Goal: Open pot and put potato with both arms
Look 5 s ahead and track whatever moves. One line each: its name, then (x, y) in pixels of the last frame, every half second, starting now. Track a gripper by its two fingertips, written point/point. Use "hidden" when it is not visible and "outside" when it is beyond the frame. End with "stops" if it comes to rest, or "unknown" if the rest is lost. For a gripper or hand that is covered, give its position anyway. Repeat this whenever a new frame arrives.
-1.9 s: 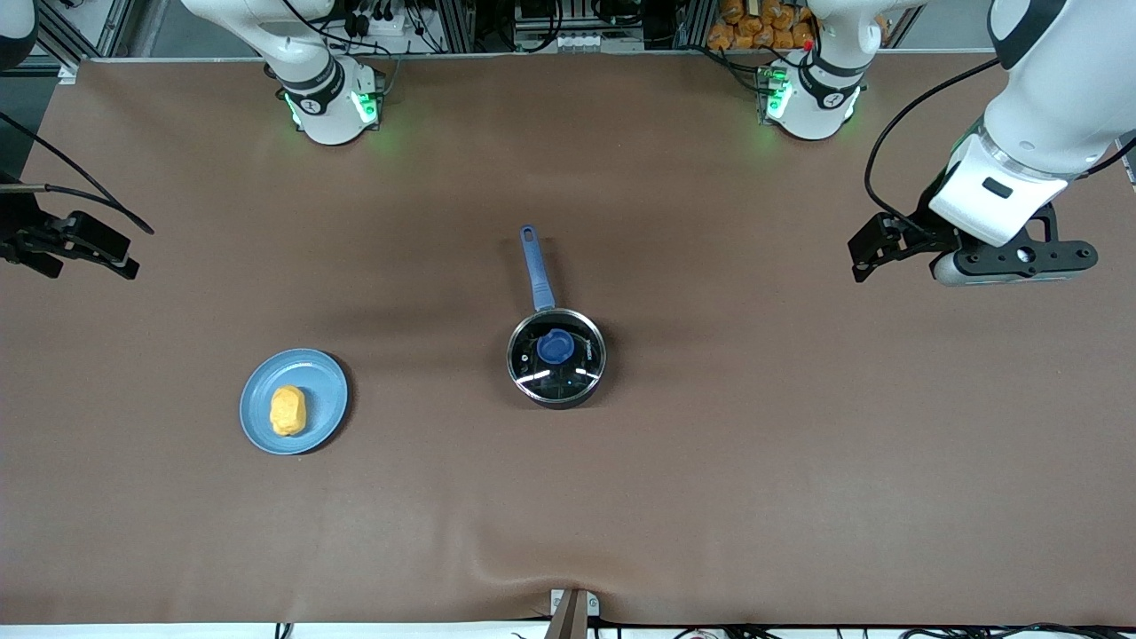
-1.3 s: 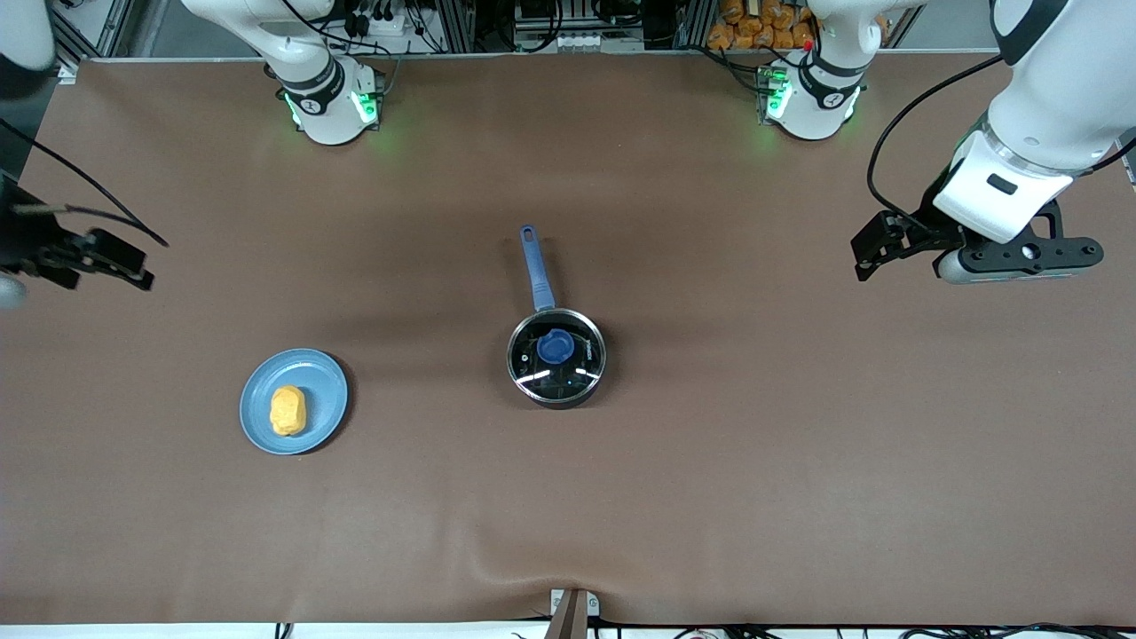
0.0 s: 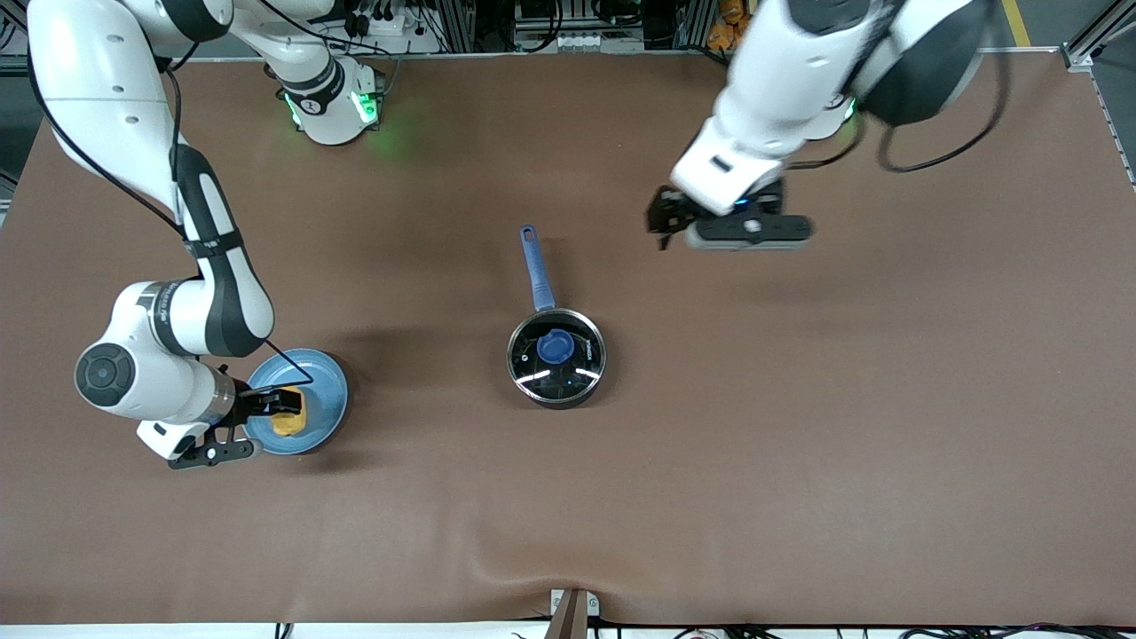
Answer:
yellow potato: (288, 410) (287, 412) (286, 413) (286, 418) (287, 424) (300, 428) (338, 423) (368, 420) (396, 416) (430, 410) (472, 393)
glass lid with blue knob: (556, 355) (556, 355) (556, 355) (556, 355) (556, 355) (559, 357) (559, 357) (561, 355) (562, 353) (565, 350) (592, 343)
robot's left gripper: (665, 246)/(729, 246) (571, 286)/(626, 275) (545, 332)/(595, 311) (520, 343)/(568, 324) (523, 343)/(571, 328) (539, 358)/(586, 342) (539, 358)/(585, 341) (539, 357)/(583, 343) (544, 357)/(574, 349) (552, 353)/(574, 346) (573, 343)/(598, 337)
robot's right gripper: (246, 417)/(295, 408) (255, 419)/(302, 411) (263, 418)/(306, 412) (273, 419)/(300, 416) (274, 429)/(301, 426) (287, 433)/(314, 430) (328, 426)/(354, 426) (360, 422)/(386, 424) (384, 420)/(411, 424) (418, 414)/(444, 421) (458, 397)/(484, 405)

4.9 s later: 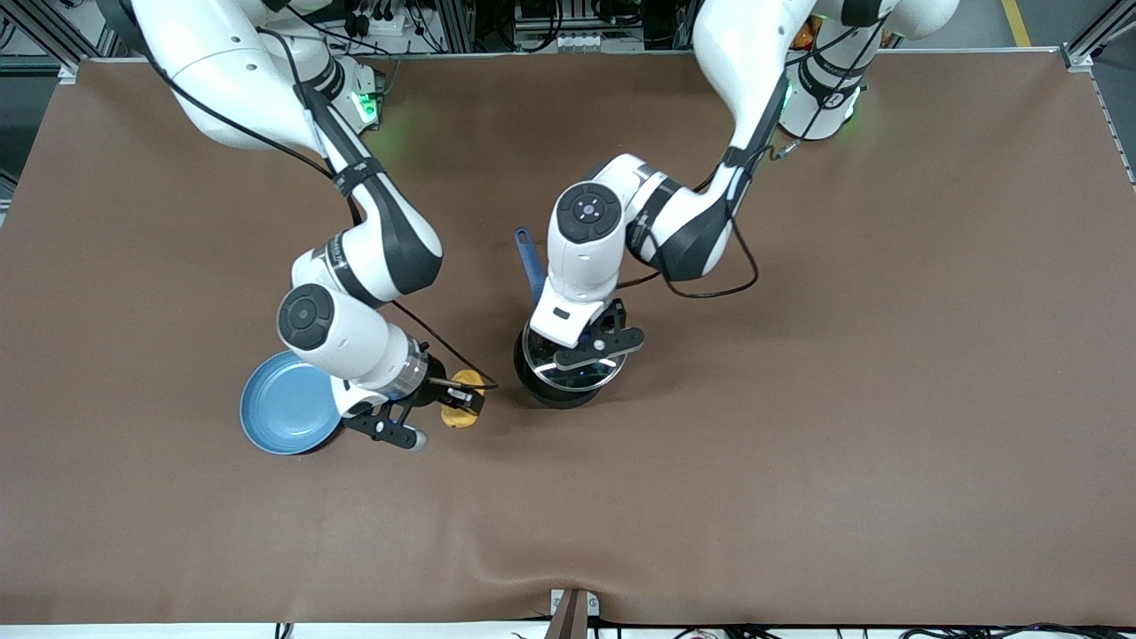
yellow potato: (463, 398) (510, 372) (552, 359) (566, 364) stops
glass lid with blue knob: (575, 344) (662, 337) (766, 324) (825, 318) (816, 324) (804, 338) (795, 348) stops
robot's left gripper: (565, 345)/(589, 339) (653, 335)/(680, 334) (752, 322)/(779, 326) (814, 317)/(840, 322) (803, 323)/(827, 328) (790, 341)/(813, 346) (784, 347)/(806, 352) (774, 348)/(815, 358) (797, 355)/(851, 367) (848, 318)/(917, 327) (889, 270)/(964, 272)
robot's right gripper: (452, 401)/(478, 409) (499, 374)/(526, 381) (538, 358)/(567, 359) (554, 362)/(581, 361) (553, 364)/(579, 363) (540, 369)/(586, 368) (498, 366)/(551, 368) (333, 372)/(394, 384) (195, 350)/(262, 359) (104, 304)/(174, 313) (71, 284)/(142, 293)

